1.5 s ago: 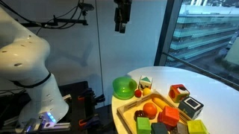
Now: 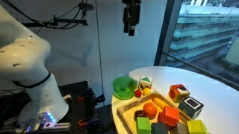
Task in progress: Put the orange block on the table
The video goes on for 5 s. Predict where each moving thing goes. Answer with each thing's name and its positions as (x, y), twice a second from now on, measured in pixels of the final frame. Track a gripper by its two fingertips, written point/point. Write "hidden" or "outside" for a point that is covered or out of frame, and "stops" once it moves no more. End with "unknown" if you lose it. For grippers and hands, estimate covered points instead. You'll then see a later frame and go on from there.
gripper: (130, 36)/(126, 33) (144, 48)/(140, 43) (154, 67)/(149, 58) (155, 90)/(151, 79) (156, 106)/(154, 93) (156, 107)/(154, 93) (163, 116)/(161, 100) (165, 120)/(165, 105) (167, 120)/(166, 105) (166, 121)/(165, 106) (166, 118)/(166, 109)

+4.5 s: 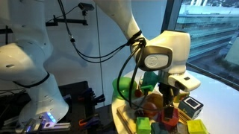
orange block: (170, 116) (171, 113) (171, 102) (168, 93) (167, 90) (167, 90) (165, 87) (167, 87) (165, 93) stops
gripper: (166, 121)/(165, 107) (166, 117)/(166, 109) (167, 107)/(166, 99) (165, 96)/(163, 90) (164, 93)/(162, 88) (164, 93)/(162, 88) (161, 90)/(159, 85) (165, 90)/(163, 84) (167, 90)/(163, 82) (161, 83)/(156, 75) (158, 74)/(151, 66)

